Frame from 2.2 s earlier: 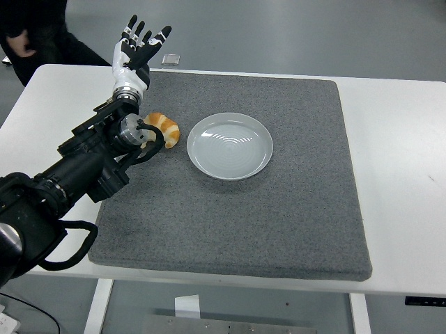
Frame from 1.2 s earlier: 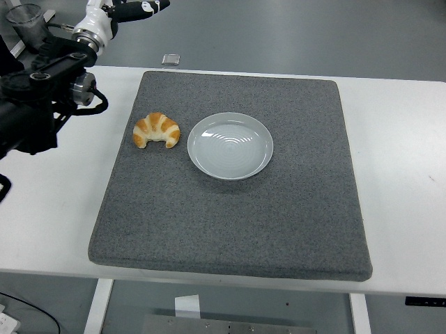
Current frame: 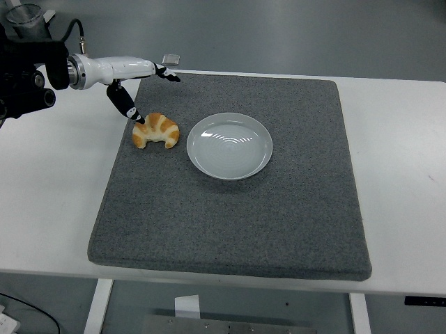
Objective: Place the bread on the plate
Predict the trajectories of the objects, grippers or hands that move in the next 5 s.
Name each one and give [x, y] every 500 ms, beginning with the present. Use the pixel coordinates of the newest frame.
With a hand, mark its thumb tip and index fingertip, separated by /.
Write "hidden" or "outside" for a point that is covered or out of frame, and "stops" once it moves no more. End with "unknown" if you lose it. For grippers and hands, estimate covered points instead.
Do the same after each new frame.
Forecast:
golden croissant: [156, 130] [156, 130] [156, 130] [156, 130] [156, 130] [154, 126] [158, 110] [175, 46] [204, 51] [237, 76] [234, 122]
black and white robot hand: [143, 122]/[179, 80] [147, 139]/[184, 102] [148, 143]/[185, 107] [149, 148]/[184, 114] [154, 147]/[182, 123] [163, 136]/[179, 127] [167, 120]/[183, 111] [185, 58]/[203, 48] [214, 63]/[234, 55] [246, 90]/[267, 83] [243, 134]/[262, 130]

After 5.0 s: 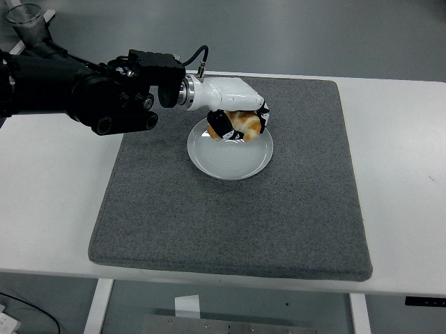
golden croissant: [234, 124] [224, 134] [223, 141] stops
black and white robot hand: [242, 136]/[261, 132] [232, 146]/[249, 143] [232, 152]/[248, 150] [230, 155]/[246, 152] [229, 157]/[247, 151] [231, 155]/[263, 138] [236, 145]/[282, 111] [250, 73]/[285, 13] [240, 13]/[226, 0] [160, 1]/[125, 0] [152, 11]/[122, 11]

